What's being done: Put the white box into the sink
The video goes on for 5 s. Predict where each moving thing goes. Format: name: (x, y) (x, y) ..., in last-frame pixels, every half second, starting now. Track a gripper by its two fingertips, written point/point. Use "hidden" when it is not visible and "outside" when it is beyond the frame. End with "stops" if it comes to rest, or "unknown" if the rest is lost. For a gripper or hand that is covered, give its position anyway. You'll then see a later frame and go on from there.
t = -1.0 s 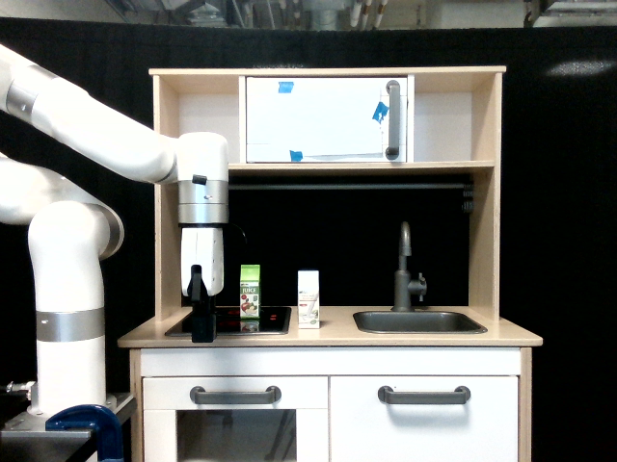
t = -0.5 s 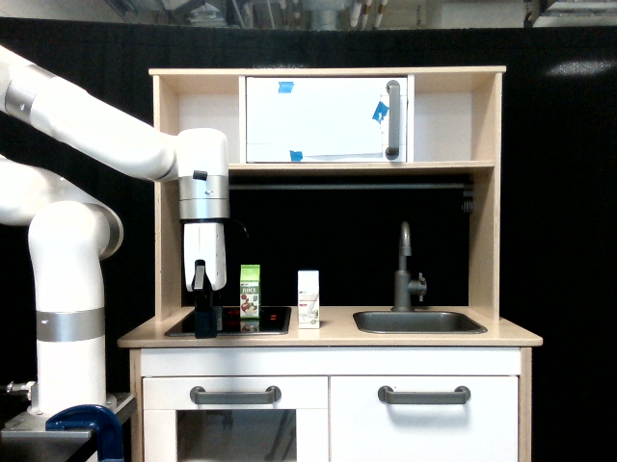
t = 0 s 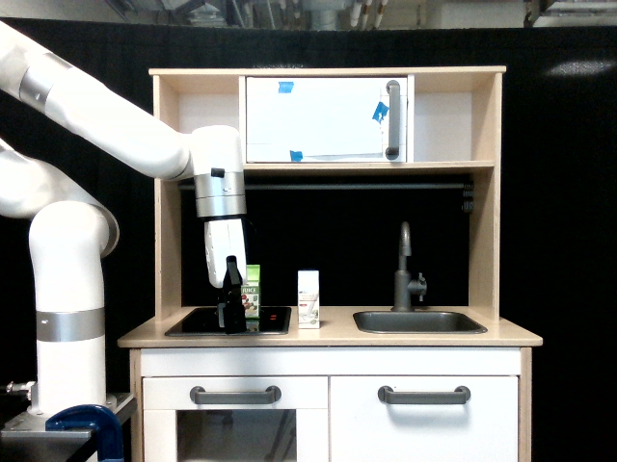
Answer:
gripper: (229, 318)/(239, 326) (254, 305)/(283, 313) (269, 296)/(313, 301) (266, 295)/(316, 298) (264, 289)/(314, 295) (268, 288)/(317, 296) (273, 286)/(323, 293) (277, 287)/(326, 294) (287, 287)/(333, 293) (304, 296)/(314, 297) (320, 294)/(320, 294)

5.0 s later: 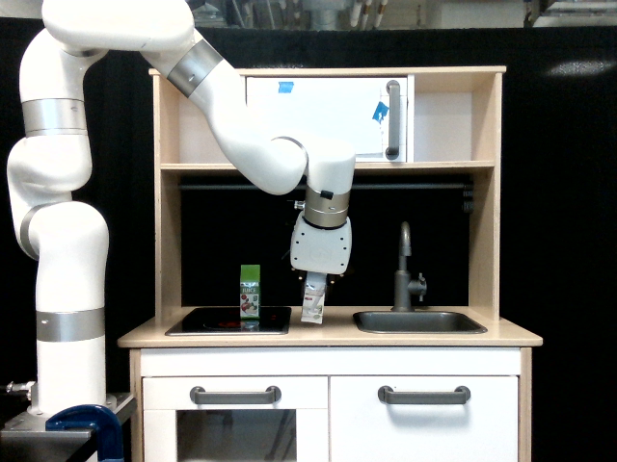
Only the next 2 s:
white carton box: (314, 295) (389, 282) (390, 310) hidden hidden
gripper: (320, 294)/(320, 294) (379, 283)/(379, 283) (378, 274)/(414, 279) (359, 273)/(404, 279) (322, 266)/(369, 272)

